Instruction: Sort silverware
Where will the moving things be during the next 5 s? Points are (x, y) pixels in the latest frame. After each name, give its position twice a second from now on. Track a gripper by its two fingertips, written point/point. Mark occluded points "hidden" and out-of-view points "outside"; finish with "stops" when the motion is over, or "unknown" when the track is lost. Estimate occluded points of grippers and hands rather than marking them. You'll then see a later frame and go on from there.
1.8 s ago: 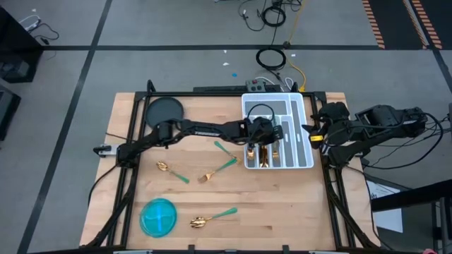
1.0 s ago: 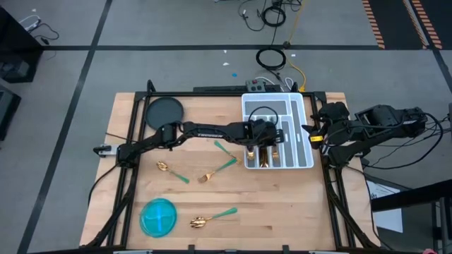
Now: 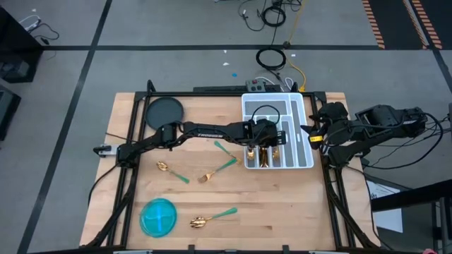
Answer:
robot's left gripper: (278, 141)/(280, 141) (291, 132)/(293, 132) (229, 124)/(229, 127) (192, 155)/(191, 158) (175, 170)/(175, 172) (172, 168)/(171, 170) (170, 172)/(169, 174) (180, 166)/(180, 168) (174, 164)/(174, 166) (178, 150)/(177, 152) (174, 148)/(174, 151)
robot's right gripper: (301, 126)/(308, 117) (301, 127)/(309, 118) (305, 127)/(312, 117) (305, 127)/(312, 117) (303, 128)/(310, 118) (301, 130)/(307, 120) (300, 133)/(306, 123) (300, 134)/(306, 124) (301, 139)/(305, 128) stops

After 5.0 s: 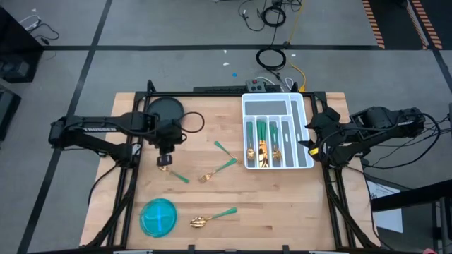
robot's left gripper: (174, 148)/(174, 151) (174, 149)/(174, 152) (174, 157)/(174, 165) (172, 160)/(171, 168) (172, 160)/(171, 169) (192, 164)/(191, 172) (177, 170)/(176, 177) (175, 169)/(174, 176) (174, 171)/(173, 178) (174, 173)/(173, 175) (174, 174)/(174, 175)

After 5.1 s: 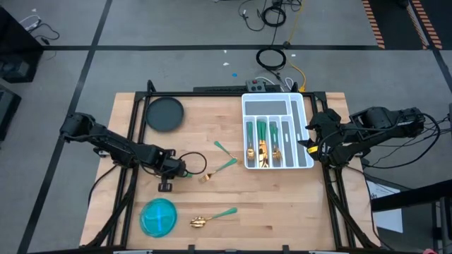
small gold spoon with green handle: (174, 174) (180, 176) (189, 172) (195, 162) (202, 151) (212, 139) (228, 133) (243, 127) (249, 125) (251, 123) (252, 124)
robot's left gripper: (174, 175)/(174, 176) (181, 177)/(181, 178) (191, 172)/(191, 173) (197, 161)/(197, 162) (203, 150)/(203, 150) (208, 135)/(208, 135) (229, 131)/(229, 131) (246, 125)/(247, 125) (250, 125)/(250, 125) (248, 122)/(248, 122) (258, 121)/(258, 121)

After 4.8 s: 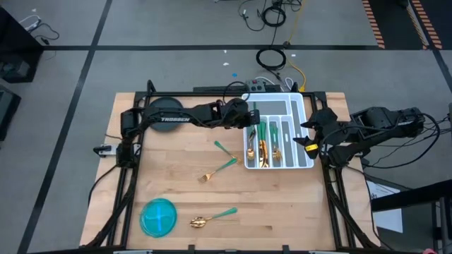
small gold spoon with green handle: (253, 123) (252, 127) (251, 132) (252, 137) (251, 137) (251, 138) stops
robot's left gripper: (255, 120)/(255, 120) (252, 126)/(252, 126) (254, 127)/(254, 127) (254, 134)/(254, 134) (253, 135)/(253, 135) (253, 135)/(253, 135) (253, 138)/(253, 138) (250, 138)/(251, 138) (251, 140)/(252, 140) (253, 140)/(256, 140) (255, 140)/(258, 139)

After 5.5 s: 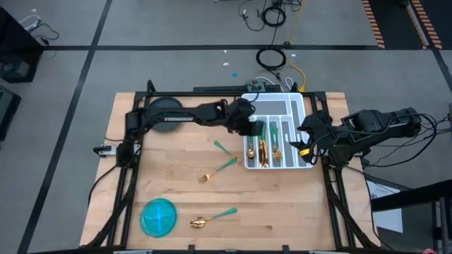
robot's left gripper: (258, 134)/(261, 134) (238, 125)/(239, 127) (214, 136)/(214, 140) (198, 169)/(198, 174) (177, 190)/(176, 195) (169, 197)/(168, 202) (165, 196)/(164, 202) stops
robot's right gripper: (290, 142)/(297, 129) (289, 144)/(296, 130) (287, 144)/(294, 130) (277, 153)/(283, 139) (241, 180)/(243, 165) (225, 201)/(223, 184) (215, 215)/(210, 199) (215, 219)/(210, 203) (213, 222)/(208, 207) (213, 223)/(210, 210) (211, 221)/(209, 211)

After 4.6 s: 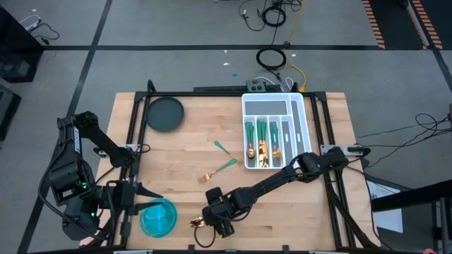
large gold spoon with green handle: (213, 217) (213, 217) (213, 216) (213, 215) (213, 214) (218, 210) (222, 198) (232, 174) (242, 175) (242, 177) hidden
robot's left gripper: (163, 198)/(162, 203) (163, 197)/(162, 203) (163, 197)/(162, 203) (163, 197)/(162, 203) (163, 197)/(162, 202) (164, 194)/(163, 200) (164, 192)/(164, 198) (164, 189)/(164, 195) (165, 186)/(165, 191) (169, 179)/(170, 184) (173, 172)/(174, 177)
robot's right gripper: (213, 223)/(209, 211) (212, 220)/(209, 212) (211, 217)/(211, 215) (212, 215)/(212, 215) (213, 213)/(213, 213) (217, 210)/(217, 210) (224, 198)/(224, 198) (234, 174)/(234, 174) (243, 173)/(243, 173) (245, 178)/(245, 178) (262, 155)/(262, 155)

